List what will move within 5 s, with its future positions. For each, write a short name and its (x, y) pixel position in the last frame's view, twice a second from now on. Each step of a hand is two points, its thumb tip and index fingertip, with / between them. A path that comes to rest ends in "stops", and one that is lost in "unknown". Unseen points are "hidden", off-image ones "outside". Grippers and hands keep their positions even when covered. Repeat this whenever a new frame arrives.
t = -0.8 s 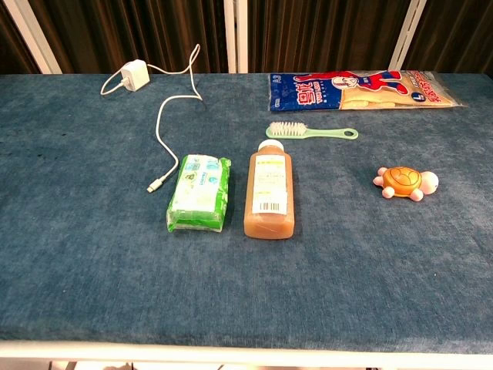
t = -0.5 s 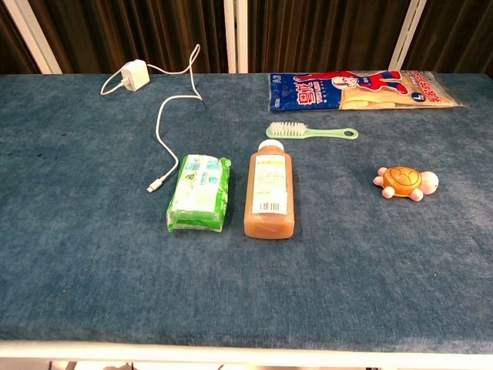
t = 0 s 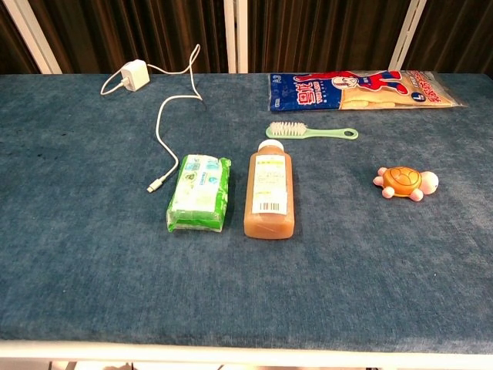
right robot hand: outside outside (413, 192)/(390, 155) (405, 188)/(392, 168) (403, 188)/(391, 169) (409, 192)/(396, 169) (406, 190)/(392, 170) (398, 188)/(391, 175) (415, 188)/(395, 156) (420, 193)/(398, 157) (409, 198)/(398, 175)

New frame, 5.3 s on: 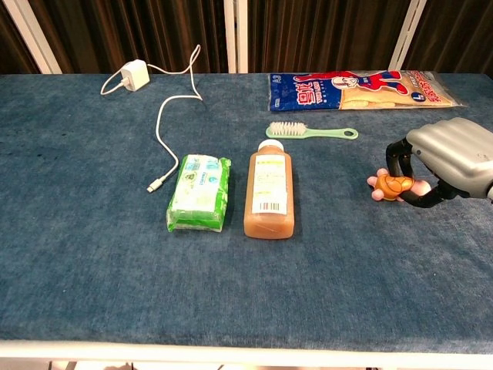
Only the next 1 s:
orange and pink toy turtle: (398, 186) (410, 188) (412, 189)
right robot hand: (402, 194)/(395, 175) (428, 196)/(400, 146) outside

